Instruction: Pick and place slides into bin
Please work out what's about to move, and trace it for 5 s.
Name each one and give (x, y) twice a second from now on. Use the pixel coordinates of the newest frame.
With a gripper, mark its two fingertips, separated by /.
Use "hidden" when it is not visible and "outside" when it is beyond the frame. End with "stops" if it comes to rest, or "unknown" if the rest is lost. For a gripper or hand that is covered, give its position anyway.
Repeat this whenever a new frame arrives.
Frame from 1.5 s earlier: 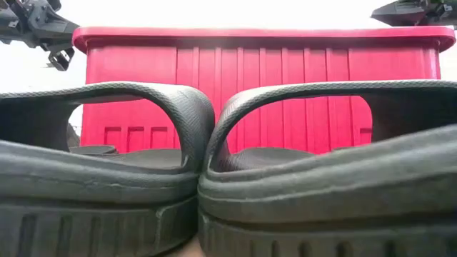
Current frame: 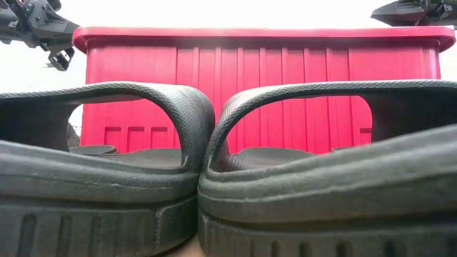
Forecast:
robot's right gripper: (370, 15)/(370, 15) (370, 15)/(370, 15) (370, 15)/(370, 15) (370, 15)/(370, 15) (370, 15)/(370, 15) (370, 15)/(370, 15) (370, 15)/(370, 15) (370, 16)/(370, 16) (370, 9)/(370, 9) outside outside

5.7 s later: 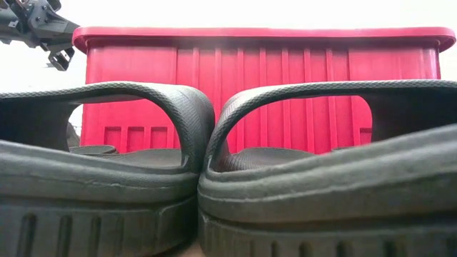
robot's right gripper: outside outside outside outside outside outside outside outside outside outside (343, 16)/(343, 16)

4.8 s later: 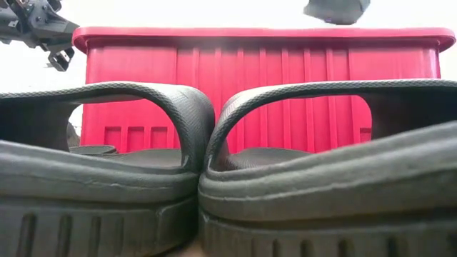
red plastic bin: (263, 106) (263, 106) (263, 106) (263, 106) (263, 106) (265, 104) (267, 102) (268, 101) (269, 100) (270, 100) (273, 101)
robot's right gripper: outside (323, 47)/(323, 48) (321, 85)/(321, 85) (352, 117)/(351, 118) (332, 127)/(331, 127) (337, 136)/(337, 136) (341, 134)/(341, 135) (341, 129)/(341, 129) (344, 130)/(344, 130) (354, 152)/(353, 152) (348, 149)/(344, 153)

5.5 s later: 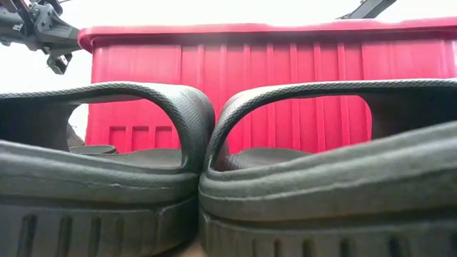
robot's right gripper: (342, 138)/(336, 141) (339, 134)/(333, 138) (339, 138)/(337, 140) (354, 128)/(354, 128) (353, 121)/(353, 121) (351, 104)/(351, 104) (360, 127)/(359, 127) (355, 141)/(353, 144) (351, 136)/(345, 143) (334, 117)/(331, 120) (325, 113)/(325, 113)

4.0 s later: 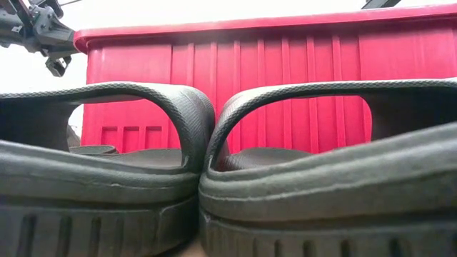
robot's left gripper: (95, 45)/(93, 42) (95, 45)/(93, 42) (95, 45)/(94, 42) (95, 45)/(94, 42) (95, 45)/(94, 42) (95, 44)/(94, 42) (96, 38)/(95, 35) (93, 20)/(92, 16) (92, 19)/(91, 15) (96, 19)/(95, 15) (98, 4)/(97, 0)
robot's right gripper: (351, 136)/(345, 143) (334, 117)/(331, 120) (325, 113)/(325, 113) (332, 117)/(332, 117) (326, 124)/(326, 124) (314, 90)/(314, 90) outside outside outside outside outside

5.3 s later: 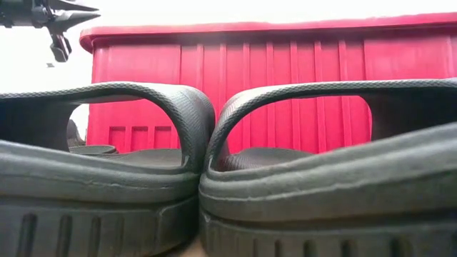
robot's left gripper: (100, 11)/(98, 7) (97, 17)/(95, 13) (95, 18)/(93, 14) (90, 13)/(88, 9) (90, 13)/(88, 9) (91, 15)/(90, 11) (91, 20)/(89, 16) (96, 32)/(95, 29) (100, 37)/(100, 34) (103, 42)/(102, 39) (99, 61)/(99, 59)
robot's right gripper: outside outside outside outside outside outside outside outside outside (293, 23)/(293, 23) (294, 72)/(294, 72)

